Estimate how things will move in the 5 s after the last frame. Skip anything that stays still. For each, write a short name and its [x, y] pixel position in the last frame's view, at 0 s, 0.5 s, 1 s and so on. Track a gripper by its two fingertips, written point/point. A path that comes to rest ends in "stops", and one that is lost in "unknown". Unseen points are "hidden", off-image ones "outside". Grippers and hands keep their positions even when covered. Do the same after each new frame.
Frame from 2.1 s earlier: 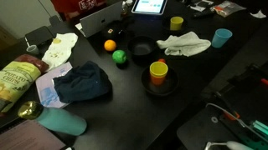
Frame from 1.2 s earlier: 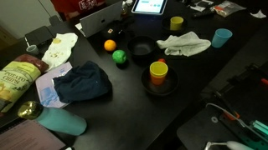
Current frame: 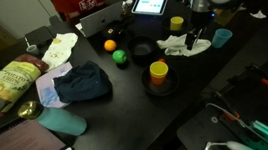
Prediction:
white cloth: [184, 45] [184, 45] [184, 45] [186, 44] [190, 41] [194, 38] [196, 42] [197, 53] [201, 57] stops
gripper: [198, 39]/[189, 49] [191, 38]/[183, 49] [190, 42]/[182, 52] [189, 45]/[184, 51] [194, 47]/[193, 48] [203, 39]/[201, 41] [205, 28]/[204, 30] [207, 40]/[204, 43] [206, 45]/[199, 50] [200, 56]/[193, 63] [194, 57]/[187, 66]

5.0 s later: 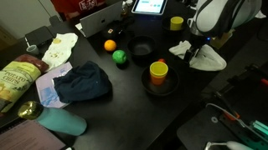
white cloth: [199, 56] [199, 54] [198, 53] [198, 54] [198, 53] [198, 50] [195, 44] [198, 42] stops
gripper: [194, 57]/[187, 66] [192, 44]/[184, 54] [198, 39]/[190, 49] [198, 38]/[190, 48] [195, 39]/[191, 44] [197, 37]/[196, 38] [201, 29]/[200, 31] [205, 24]/[203, 26] [210, 24]/[207, 30] [210, 24]/[201, 37] [200, 38]/[189, 48]

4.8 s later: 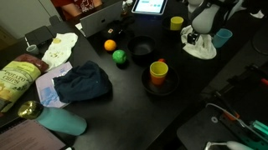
white cloth: [198, 43] [198, 43] [198, 44] [198, 44] [197, 46] [197, 48] [195, 52] [192, 58] [190, 61] stops
gripper: [205, 32]/[194, 44] [196, 42]/[184, 50] [195, 46]/[183, 51] [191, 51]/[181, 54] [186, 53]/[182, 54] [187, 57]/[187, 57] [182, 60]/[182, 60] [184, 61]/[183, 62] [190, 65]/[185, 67] [188, 59]/[180, 63] [178, 46]/[171, 54]

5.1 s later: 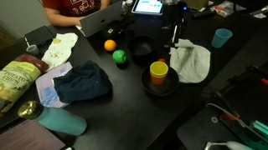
red toy strawberry: [161, 63] [161, 63] [161, 63] [161, 63] [161, 63] [161, 63] [161, 63] [166, 56] [171, 50] [180, 48] [190, 55]
gripper: [176, 43]/[169, 51] [171, 30]/[164, 38] [169, 37]/[161, 45] [165, 50]/[155, 58] [169, 51]/[157, 58] [170, 59]/[157, 66] [167, 61]/[156, 67] [163, 64]/[156, 67] [166, 55]/[159, 58] [184, 48]/[176, 51] [193, 54]/[185, 57]

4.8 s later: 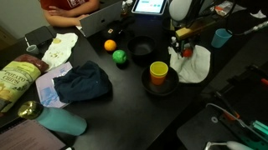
white cloth: [190, 61] [190, 61] [191, 61] [191, 61] [191, 61] [189, 61] [187, 60] [183, 59] [180, 57] stops
red toy strawberry: [187, 53] [193, 59] [191, 60] [189, 61] [189, 61] [189, 61] [187, 61] [185, 60] [182, 60] stops
gripper: [191, 53]/[183, 57] [196, 52]/[185, 57] [195, 49]/[180, 55] [181, 50]/[166, 54] [179, 54]/[165, 58] [173, 56]/[167, 58] [164, 60]/[162, 61] [163, 48]/[162, 49] [184, 33]/[182, 35] [203, 42]/[200, 44] [192, 41]/[181, 46]

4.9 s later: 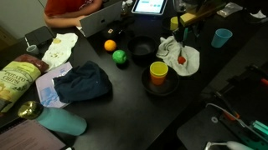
white cloth: [179, 56] [179, 56] [179, 56] [179, 57] [182, 56] [185, 57] [195, 67] [197, 72] [194, 70] [192, 68] [190, 67]
red toy strawberry: [181, 60] [181, 60] [181, 60] [181, 60] [184, 61] [186, 64] [193, 80] [192, 80] [189, 79] stops
gripper: [194, 42]/[184, 46] [182, 39]/[168, 45] [173, 43]/[164, 47] [169, 44]/[167, 45] [172, 44]/[171, 45] [188, 41]/[187, 42] [200, 59]/[198, 60] [199, 74]/[198, 74] [193, 66]/[191, 67] [189, 60]/[187, 61] [182, 58]/[181, 58]

